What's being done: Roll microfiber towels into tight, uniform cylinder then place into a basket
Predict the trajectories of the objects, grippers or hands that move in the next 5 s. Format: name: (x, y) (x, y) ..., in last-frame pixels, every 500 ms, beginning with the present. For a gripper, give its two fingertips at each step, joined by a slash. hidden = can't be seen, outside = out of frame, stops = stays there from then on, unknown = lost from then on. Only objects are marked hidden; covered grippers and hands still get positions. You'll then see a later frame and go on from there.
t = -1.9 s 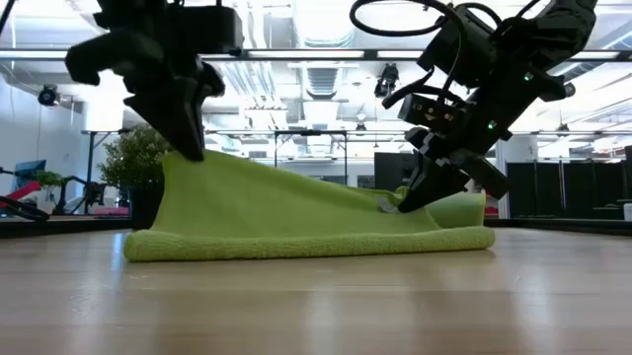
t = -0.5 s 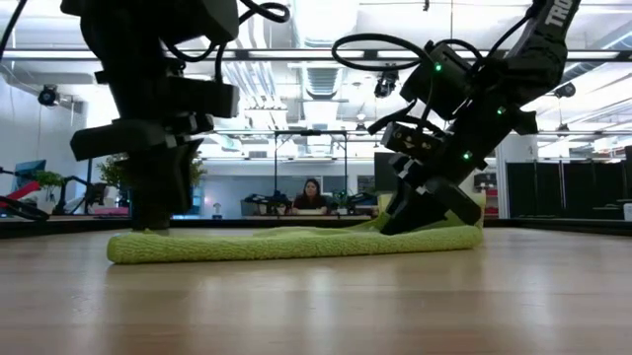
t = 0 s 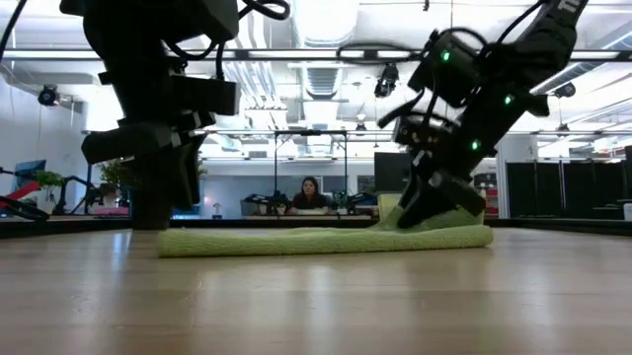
green microfiber towel: (327, 239) (340, 238) (357, 239) (356, 239) (355, 240) (354, 241) (354, 242) (343, 244) (341, 247) (360, 251) (379, 255)
robot's left gripper: (196, 194)/(190, 201) (198, 191)/(194, 197) (246, 187)/(240, 189) (247, 238)/(239, 244) (256, 230)/(250, 232) (254, 236)/(246, 234) (286, 153)/(288, 156) (256, 255)/(260, 260) (304, 246)/(309, 245) (312, 251)/(317, 256) (336, 246)/(344, 251)
robot's right gripper: (399, 227)/(396, 218) (411, 213)/(411, 212) (423, 222)/(422, 221) (423, 221)/(421, 212) (420, 167)/(411, 168) (453, 216)/(434, 211) (404, 249)/(402, 245) (397, 257)/(396, 255) (400, 258)/(400, 256) (405, 238)/(404, 236) (485, 169)/(480, 166)

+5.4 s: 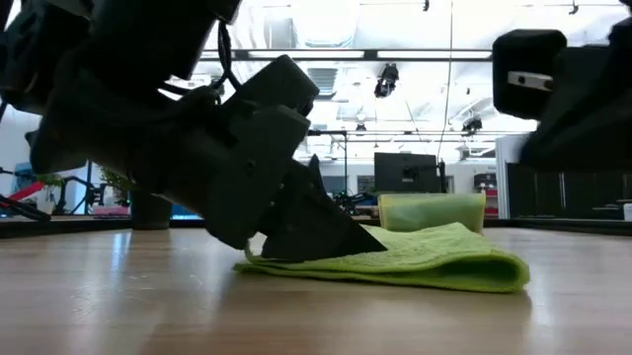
green microfiber towel: (395, 258) (387, 258) (385, 255) (384, 255) (384, 255) (383, 255) (387, 255) (392, 254) (426, 231) (433, 229) (435, 216)
robot's left gripper: (371, 245)/(382, 246) (361, 229)/(371, 237) (366, 222)/(375, 230) (371, 222)/(379, 231) (371, 223)/(379, 233) (371, 224)/(379, 234) (372, 227)/(379, 237) (358, 210)/(363, 222) (375, 54)/(377, 50) (352, 143)/(356, 150) (355, 144)/(360, 150)
robot's right gripper: (533, 171)/(525, 167) (623, 160)/(620, 158) (560, 162)/(530, 148) (481, 236)/(449, 193) (532, 293)/(485, 254) (478, 308)/(442, 270) (479, 313)/(462, 296) (490, 282)/(490, 281) (478, 169)/(478, 169) (480, 177)/(480, 177) (500, 211)/(500, 211)

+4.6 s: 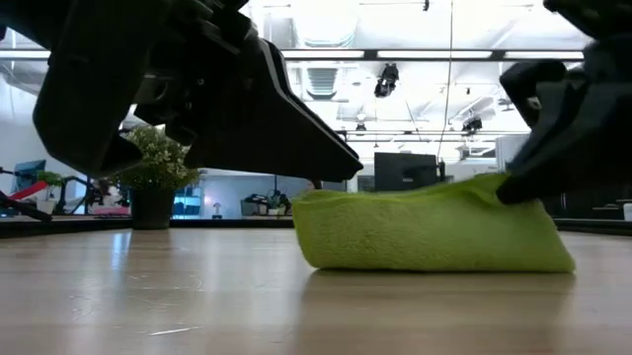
green microfiber towel: (433, 230) (436, 212) (443, 208) (453, 217) (458, 223) (461, 232) (461, 239) (461, 239) (461, 239) (459, 241) (454, 241)
robot's left gripper: (354, 141)/(358, 147) (355, 144)/(360, 150) (356, 142)/(361, 148) (357, 141)/(362, 147) (364, 117)/(371, 127) (378, 158)/(385, 176) (383, 149)/(390, 166) (377, 147)/(373, 169) (388, 176)/(375, 203) (390, 215)/(380, 240) (385, 228)/(378, 250)
robot's right gripper: (494, 197)/(494, 197) (495, 197)/(495, 197) (478, 163)/(478, 163) (481, 176)/(481, 176) (485, 187)/(485, 187) (491, 200)/(489, 194) (507, 193)/(495, 172) (581, 210)/(541, 180) (553, 256)/(512, 224) (556, 265)/(512, 235) (529, 260)/(519, 253)

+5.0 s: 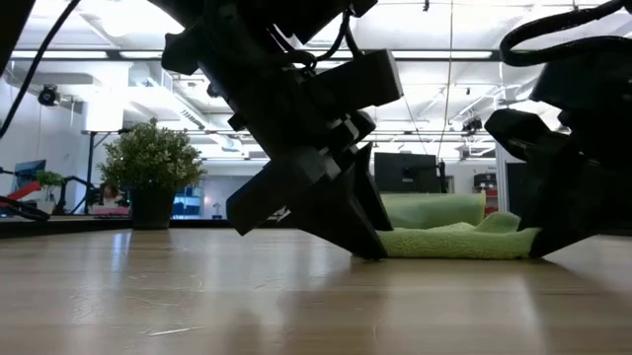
green microfiber towel: (454, 241) (445, 237) (435, 233) (442, 236) (461, 237) (474, 236) (488, 225) (502, 211) (496, 231) (508, 214) (513, 214)
robot's left gripper: (385, 228)/(378, 250) (363, 246)/(363, 247) (346, 224)/(346, 224) (342, 229)/(342, 229) (332, 216)/(332, 216) (357, 205)/(357, 205) (360, 200)/(360, 200) (343, 178)/(343, 178) (349, 199)/(349, 199) (386, 112)/(386, 111) (376, 130)/(376, 130)
robot's right gripper: (529, 260)/(519, 253) (516, 248)/(515, 247) (526, 206)/(525, 206) (557, 276)/(556, 276) (593, 250)/(591, 251) (610, 249)/(609, 249) (623, 220)/(621, 221) outside/(627, 180) outside outside/(627, 212) (597, 201)/(575, 196)

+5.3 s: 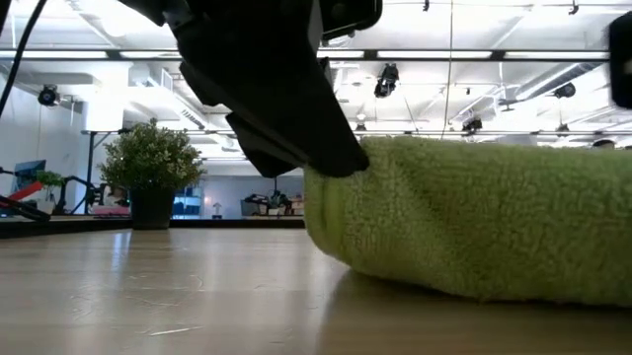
green microfiber towel: (513, 221) (524, 203) (535, 196) (541, 225) (537, 225) (553, 225) (531, 252) (513, 275) (513, 278) stops
robot's left gripper: (357, 148)/(357, 147) (366, 146)/(366, 146) (421, 80)/(421, 80) (387, 154)/(387, 154) (395, 154)/(395, 154) (411, 132)/(411, 131) (363, 145)/(311, 167) outside (463, 75)/(442, 117) (424, 163)/(397, 197) (394, 216)/(362, 251)

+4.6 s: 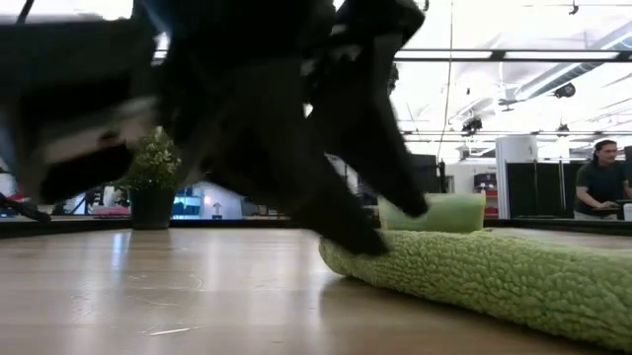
green microfiber towel: (513, 278) (518, 281) (512, 281) (509, 282) (509, 281) (512, 265) (525, 227) (526, 240) (521, 243) (530, 239) (558, 227)
robot's left gripper: (419, 179)/(390, 213) (390, 220)/(360, 255) (307, 139)/(267, 155) (267, 114)/(223, 127) (252, 115)/(205, 129) (262, 106)/(217, 116) (287, 86)/(247, 91) (295, 77)/(255, 79) (333, 40)/(298, 35) (421, 80)/(409, 99) (457, 57)/(455, 65)
robot's right gripper: outside outside outside outside outside/(626, 243) outside (574, 74)/(574, 74) outside outside outside outside

